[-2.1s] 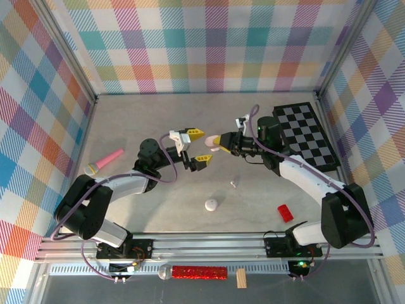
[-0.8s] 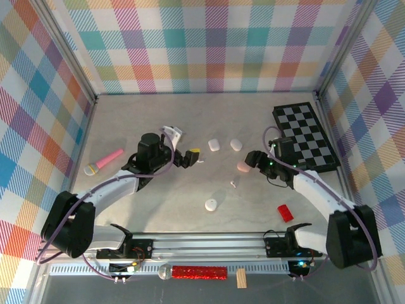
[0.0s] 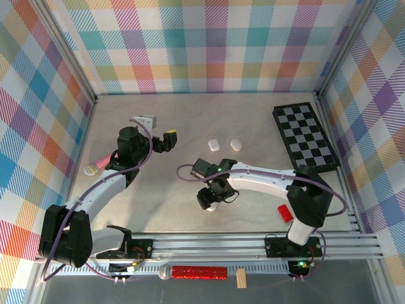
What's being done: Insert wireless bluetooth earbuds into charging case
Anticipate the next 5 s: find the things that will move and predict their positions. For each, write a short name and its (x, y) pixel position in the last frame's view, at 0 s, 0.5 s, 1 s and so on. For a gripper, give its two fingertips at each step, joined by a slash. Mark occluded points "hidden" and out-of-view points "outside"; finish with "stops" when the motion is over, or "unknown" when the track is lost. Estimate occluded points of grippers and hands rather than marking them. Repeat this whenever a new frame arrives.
round white charging case: (211, 205) (211, 205) (211, 205) (217, 179) hidden (216, 146) (216, 147) (213, 150) (213, 161) (212, 165) (212, 164)
robot's left gripper: (153, 124)/(174, 130) (153, 125)/(174, 131) (153, 126)/(174, 133) (156, 127)/(176, 134) (191, 143)/(207, 158) (212, 147)/(223, 159) (220, 147)/(224, 151) (214, 149)/(216, 152) (215, 161)/(215, 166) (214, 165)/(214, 169) (214, 163)/(214, 171)
robot's right gripper: (208, 200)/(223, 191) (205, 203)/(219, 194) (207, 204)/(217, 198) (213, 178)/(223, 176) (221, 148)/(229, 151) (220, 142)/(226, 147) (219, 142)/(225, 147) (224, 142)/(236, 141) (222, 163)/(226, 152) (216, 165)/(217, 160) (216, 164)/(216, 161)

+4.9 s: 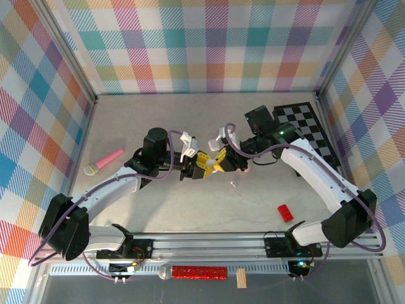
round white charging case: (211, 165) (214, 159) (215, 152) (216, 151) (216, 151) (216, 151) (216, 151) (216, 151) (215, 150) (213, 149) (205, 149)
robot's left gripper: (214, 164)/(214, 170) (214, 153)/(215, 169) (216, 149)/(217, 162) (217, 151)/(218, 161) (218, 152)/(218, 157) (219, 151)/(219, 158) (218, 152)/(218, 156) (218, 154)/(218, 157) (218, 152)/(218, 156) (215, 152)/(216, 155) (205, 152)/(205, 156)
robot's right gripper: (216, 164)/(217, 161) (220, 156)/(221, 153) (221, 149)/(221, 147) (221, 149)/(221, 146) (221, 150)/(222, 147) (221, 149)/(222, 146) (220, 146)/(225, 136) (219, 139)/(228, 127) (216, 150)/(224, 134) (219, 133)/(232, 121) (235, 135)/(251, 131)

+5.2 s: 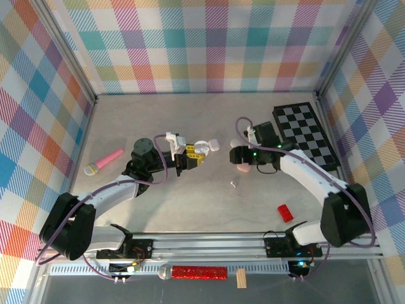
round white charging case: (201, 149) (201, 149) (201, 150) (201, 150) (201, 150) (200, 152) (196, 156) (196, 158) (196, 159) (197, 158) (206, 152)
white earbud: (234, 184) hidden hidden hidden hidden (234, 184) (234, 184) (234, 184) (234, 183) (233, 178) (229, 160)
robot's left gripper: (203, 151)/(204, 154) (203, 152)/(204, 155) (203, 152)/(204, 155) (203, 152)/(204, 156) (203, 152)/(204, 156) (203, 153)/(204, 157) (200, 156)/(201, 159) (196, 162)/(197, 166) (196, 162)/(197, 166) (197, 161)/(198, 165) (204, 152)/(206, 155)
robot's right gripper: (235, 155)/(250, 155) (229, 182)/(239, 182) (226, 182)/(234, 183) (230, 177)/(237, 179) (226, 180)/(234, 183) (232, 176)/(240, 178) (230, 176)/(238, 173) (232, 181)/(238, 178) (234, 181)/(238, 179) (232, 175)/(236, 174) (234, 149)/(238, 149)

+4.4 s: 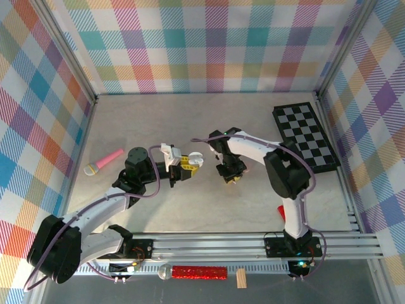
round white charging case: (196, 160) (204, 153) (213, 146) (217, 145) (219, 146) (218, 145) (219, 145) (218, 144) (190, 131) (155, 117) (145, 121)
white earbud: (234, 182) (230, 164) (226, 146) (223, 146) (222, 145) (221, 146) (220, 146) (220, 146) (192, 133) (157, 118) (147, 121)
robot's left gripper: (197, 162)/(198, 166) (201, 153)/(203, 156) (215, 149)/(216, 153) (219, 148)/(221, 151) (222, 148)/(223, 152) (222, 148)/(223, 152) (222, 149)/(223, 152) (222, 147)/(224, 151) (192, 134)/(195, 136) (158, 119)/(162, 120) (148, 124)/(152, 125)
robot's right gripper: (234, 179)/(237, 177) (233, 153)/(237, 153) (228, 139)/(231, 140) (226, 139)/(229, 140) (225, 139)/(228, 139) (224, 141)/(226, 142) (223, 140)/(228, 141) (227, 140)/(234, 141) (222, 140)/(232, 141) (198, 149)/(210, 144) (195, 158)/(203, 152)

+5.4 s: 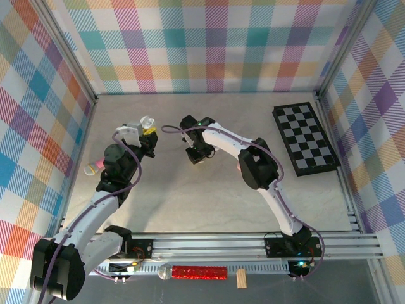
round white charging case: (147, 123) (153, 125) (149, 127) (145, 129) (143, 130) (145, 131) (147, 132) (164, 132) (184, 131) (198, 131) (202, 131)
white earbud: (149, 123) (155, 126) (151, 128) (147, 129) (145, 130) (146, 131) (149, 133) (166, 133) (186, 132) (198, 132) hidden
robot's left gripper: (150, 126)/(153, 127) (156, 128)/(159, 129) (159, 130)/(163, 131) (145, 133)/(149, 133) (145, 133)/(149, 133) (148, 134)/(151, 134) (151, 135)/(154, 135) (170, 137)/(173, 138) (192, 134)/(195, 136) (201, 134)/(204, 136) (205, 135)/(208, 137)
robot's right gripper: (198, 159)/(203, 155) (205, 161)/(209, 158) (218, 167)/(224, 165) (202, 158)/(209, 154) (203, 162)/(208, 159) (203, 161)/(207, 158) (205, 160)/(208, 158) (210, 145)/(214, 145) (210, 132)/(214, 132) (206, 126)/(209, 126) (205, 125)/(208, 125)

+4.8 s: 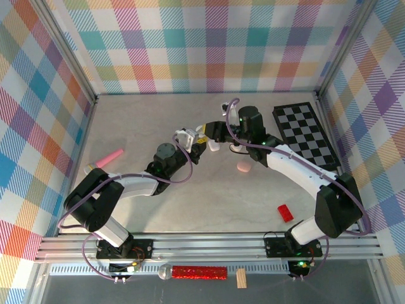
round white charging case: (202, 131) (203, 130) (202, 130) (201, 129) (202, 130) (206, 130) (205, 131) (204, 131) (205, 134) (206, 138) (207, 142)
robot's left gripper: (204, 135)/(207, 137) (206, 134)/(209, 136) (205, 133)/(208, 135) (204, 133)/(207, 135) (205, 133)/(208, 135) (208, 133)/(210, 136) (208, 134)/(210, 136) (207, 134)/(210, 136) (206, 138)/(209, 141) (207, 142)/(209, 145) (206, 141)/(208, 144)
robot's right gripper: (206, 124)/(208, 124) (205, 125)/(208, 125) (206, 125)/(208, 125) (205, 125)/(210, 125) (214, 125)/(221, 125) (215, 128)/(219, 128) (210, 133)/(216, 132) (210, 133)/(217, 132) (208, 123)/(222, 123) (209, 132)/(224, 131) (218, 141)/(233, 138)

